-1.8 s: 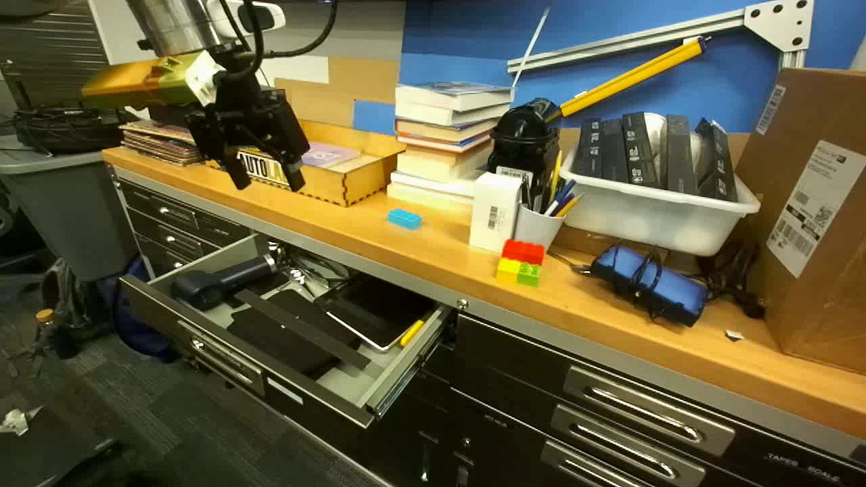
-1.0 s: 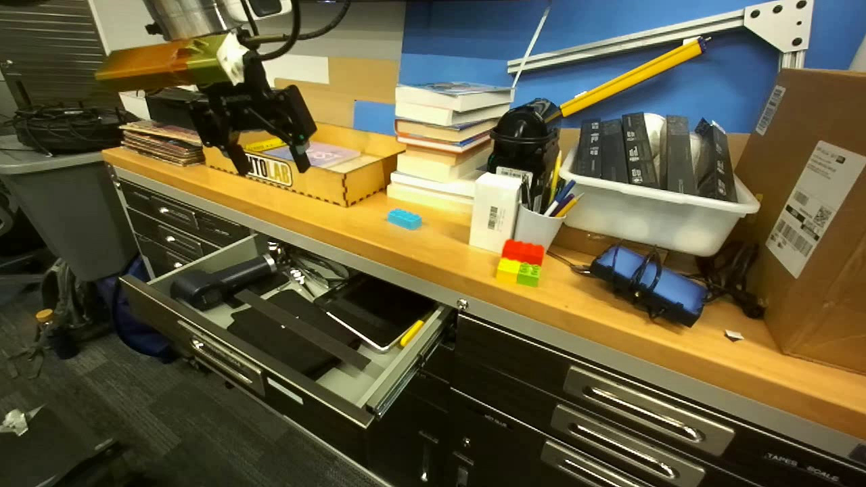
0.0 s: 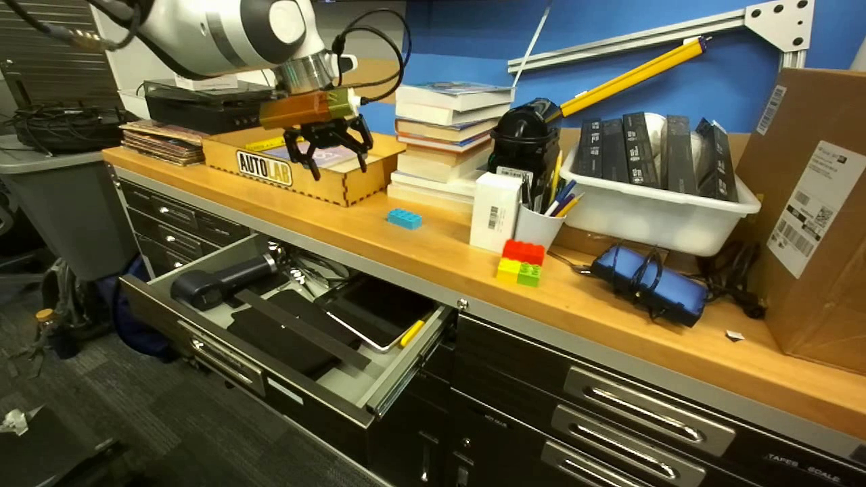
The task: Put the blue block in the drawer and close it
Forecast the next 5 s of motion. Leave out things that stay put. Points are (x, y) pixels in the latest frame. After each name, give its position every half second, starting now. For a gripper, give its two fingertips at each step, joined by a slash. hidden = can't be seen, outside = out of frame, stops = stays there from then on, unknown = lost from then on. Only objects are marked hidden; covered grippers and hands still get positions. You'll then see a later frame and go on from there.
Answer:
blue toy block: (403, 218) (403, 218) (403, 218) (403, 218) (403, 218) (401, 218) (399, 219) (396, 222) (389, 225) stops
gripper: (363, 171)/(320, 179) (397, 179)/(355, 188) (424, 185)/(384, 195) (422, 199)/(382, 208) (421, 205)/(381, 215) (417, 212)/(377, 222) (415, 214)/(374, 223) (416, 226)/(373, 233) (405, 234)/(360, 238) (398, 214)/(353, 219) (389, 210)/(345, 218)

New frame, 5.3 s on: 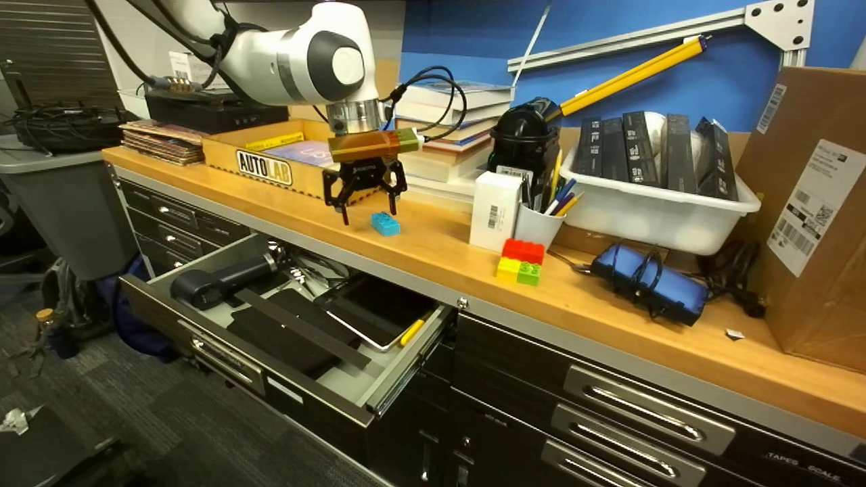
blue toy block: (386, 225) (386, 225) (379, 229) (363, 241) (347, 254) (320, 284) (295, 306) (294, 326) stops
gripper: (392, 216)/(349, 225) (398, 221)/(356, 230) (391, 227)/(368, 232) (384, 229)/(368, 232) (361, 246)/(343, 250) (331, 283)/(310, 287) (305, 304)/(284, 308) (311, 302)/(265, 311) (327, 308)/(267, 314) (319, 346)/(264, 345) (248, 412)/(232, 407)

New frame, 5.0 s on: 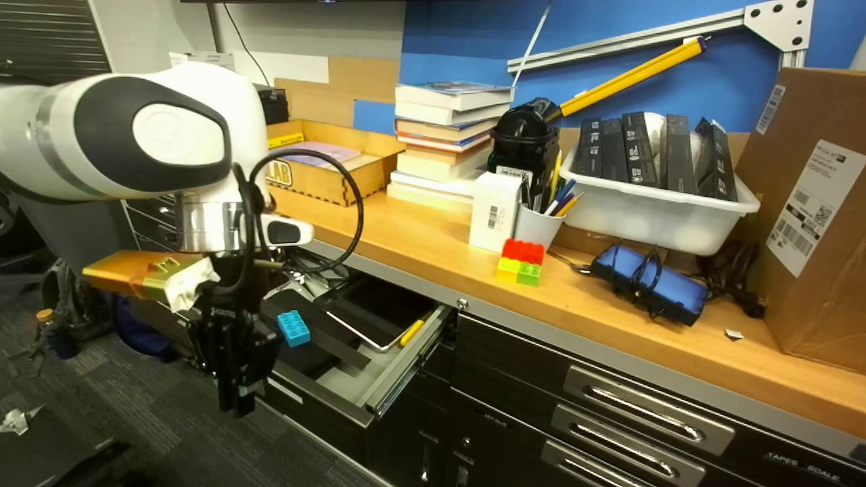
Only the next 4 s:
blue toy block: (294, 327) (294, 327) (297, 324) (316, 310) (345, 288) (369, 276) hidden hidden hidden
black metal drawer: (291, 325) (291, 325) (294, 322) (311, 313) (336, 300) (351, 292) (359, 287) stops
gripper: (248, 412)/(232, 407) (221, 403)/(221, 402) (242, 382)/(241, 382) (268, 352)/(268, 352) (301, 319)/(300, 319) (321, 294)/(321, 294) (327, 284)/(327, 284) (331, 285)/(322, 284) (341, 267)/(309, 267)

